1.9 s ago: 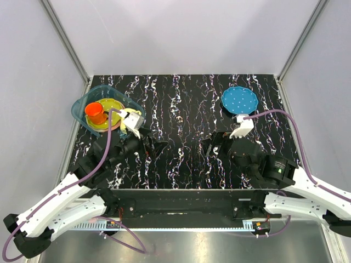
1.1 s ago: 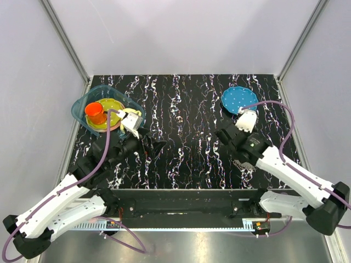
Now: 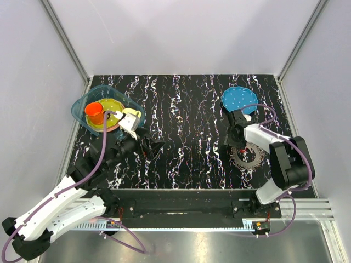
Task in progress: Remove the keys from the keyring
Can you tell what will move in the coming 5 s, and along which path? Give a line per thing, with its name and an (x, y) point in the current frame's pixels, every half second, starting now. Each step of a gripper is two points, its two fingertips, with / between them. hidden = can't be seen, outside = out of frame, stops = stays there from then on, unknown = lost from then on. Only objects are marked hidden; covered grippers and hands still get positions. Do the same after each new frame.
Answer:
metal disc with keyrings: (247, 155) (246, 153) (246, 153) (246, 153) (246, 153) (245, 154) (231, 153) (212, 146) (214, 146) (212, 151) (201, 147)
red-headed key: (242, 150) (242, 149) (242, 148) (242, 148) (242, 148) (242, 150) (226, 148) hidden (224, 143) (220, 144) (211, 140)
robot's left gripper: (148, 131)/(165, 141) (149, 131)/(165, 142) (162, 145)/(176, 151) (161, 143)/(175, 149) (158, 145)/(172, 152) (158, 146)/(173, 152) (178, 148)/(192, 157) (201, 148)/(215, 157) (210, 148)/(215, 152) (212, 150)/(214, 151) (199, 146)/(201, 148)
robot's right gripper: (229, 146)/(237, 148) (230, 146)/(230, 146) (221, 140)/(221, 140) (230, 143)/(236, 144) (233, 140)/(235, 140) (235, 142)/(235, 142) (222, 139)/(222, 139) (218, 135)/(218, 135) (217, 136)/(217, 136) (216, 135)/(218, 136) (221, 137)/(228, 132)

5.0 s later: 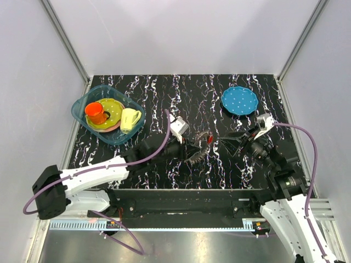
metal disc with keyrings: (200, 147) (184, 145) (182, 150) (183, 153) stops
red-headed key: (210, 140) (195, 137) (193, 144) (194, 148) (196, 147) (196, 146) (196, 145) (195, 143) (195, 144) (193, 147) (195, 147)
robot's left gripper: (198, 146)/(200, 148) (180, 144)/(182, 145) (178, 149)/(180, 151) (180, 151)/(181, 153) stops
robot's right gripper: (220, 138)/(227, 133) (208, 143)/(212, 136) (195, 147)/(198, 138) (195, 146)/(198, 137) (196, 148)/(198, 141) (198, 150)/(201, 142) (196, 149)/(198, 142) (195, 146)/(197, 140) (196, 144)/(197, 141) (196, 148)/(197, 145) (196, 152)/(197, 148)

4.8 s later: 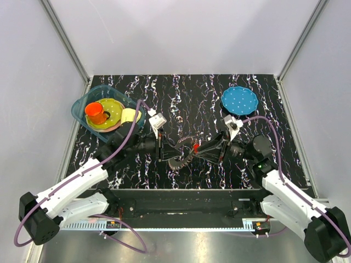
metal disc with keyrings: (183, 153) (183, 152) (182, 151) (182, 151) (183, 150) (184, 149) (182, 152) (179, 153) (190, 152) (197, 155) (199, 159)
red-headed key: (195, 147) (195, 147) (194, 144) (194, 144) (195, 141) (197, 140) (199, 142) (197, 144) (199, 142) (198, 153) (195, 163)
robot's left gripper: (181, 151)/(182, 153) (181, 151)/(182, 153) (180, 150)/(181, 151) (180, 149)/(181, 151) (180, 149)/(181, 150) (179, 147)/(180, 148) (175, 148)/(177, 150) (174, 149)/(176, 150) (170, 148)/(174, 152) (170, 140)/(177, 148) (159, 136)/(171, 141)
robot's right gripper: (196, 154)/(196, 149) (202, 144)/(204, 139) (197, 146)/(203, 139) (193, 145)/(198, 139) (190, 145)/(195, 140) (195, 142)/(198, 139) (197, 146)/(199, 144) (195, 149)/(197, 147) (197, 144)/(199, 142) (198, 145)/(198, 145) (196, 149)/(200, 148)

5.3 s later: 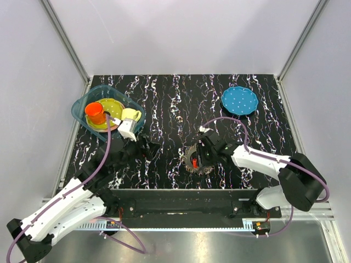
metal disc with keyrings: (199, 159) (198, 158) (198, 158) (196, 156) (192, 156) (190, 160) (196, 161) (195, 159) (194, 166) (192, 174) (193, 177)
red-headed key: (195, 163) (195, 163) (195, 162) (195, 162) hidden (190, 163) (193, 163) (192, 165) (191, 172) (190, 181) (190, 183)
robot's left gripper: (146, 141)/(160, 145) (146, 143)/(160, 145) (147, 145)/(160, 147) (152, 147)/(164, 150) (169, 146)/(177, 159) (186, 157)/(191, 172) (187, 152)/(195, 166) (177, 154)/(183, 171) (184, 160)/(189, 175) (190, 170)/(190, 185) (194, 179)/(193, 189)
robot's right gripper: (197, 165)/(203, 164) (199, 167)/(204, 168) (199, 172)/(201, 172) (199, 166)/(199, 166) (199, 157)/(199, 157) (200, 154)/(200, 154) (200, 147)/(200, 147) (199, 151)/(199, 151) (195, 165)/(195, 165) (194, 171)/(194, 171) (194, 173)/(194, 173)

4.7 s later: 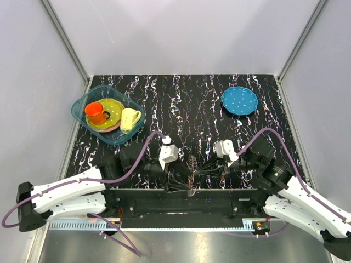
metal disc with keyrings: (192, 176) (194, 177) (193, 178) (192, 176) (192, 174) (191, 168) (192, 163) (191, 162) (190, 162) (190, 167) (188, 170)
red-headed key: (189, 182) (190, 184) (190, 185) (191, 187) (190, 188) hidden hidden (185, 163) (185, 163) hidden (182, 170)
robot's left gripper: (192, 175)/(192, 188) (193, 179)/(193, 189) (193, 181)/(192, 188) (193, 183)/(192, 188) (193, 178)/(193, 186) (187, 158)/(190, 170) (183, 155)/(189, 169) (183, 155)/(188, 165) (184, 157)/(187, 163) stops
robot's right gripper: (194, 172)/(194, 172) (194, 174)/(194, 174) (194, 174)/(194, 174) (193, 173)/(193, 173) (193, 171)/(193, 171) (191, 161)/(191, 161) (192, 151)/(192, 151) (192, 151)/(192, 151) (192, 151)/(192, 151) (190, 154)/(190, 154) (190, 158)/(190, 158)

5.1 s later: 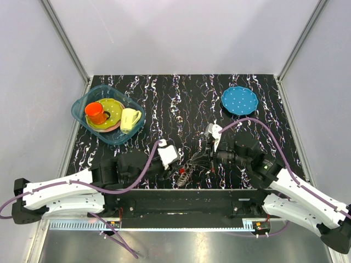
metal disc with keyrings: (187, 170) (190, 175) (193, 176) (192, 176) (195, 177) (194, 177) (193, 176) (189, 173) (175, 178) (175, 166) (179, 162)
red-headed key: (182, 170) (184, 179) (187, 182) (187, 185) (188, 186) (188, 186) (188, 185) (187, 181) (173, 175) (175, 162) (175, 156)
robot's left gripper: (179, 157)/(183, 165) (182, 164)/(185, 176) (185, 167)/(187, 178) (191, 172)/(192, 181) (192, 175)/(193, 182) (192, 176)/(192, 183) (192, 178)/(192, 182) (191, 171)/(191, 171) (186, 161)/(186, 161) (182, 148)/(182, 148) (177, 146)/(177, 146)
robot's right gripper: (191, 161)/(191, 161) (190, 166)/(190, 166) (193, 169)/(193, 169) (193, 170)/(193, 170) (193, 170)/(193, 170) (193, 170)/(193, 170) (192, 169)/(192, 169) (193, 162)/(193, 162) (198, 160)/(201, 155) (192, 162)/(194, 158) (181, 162)/(183, 159)

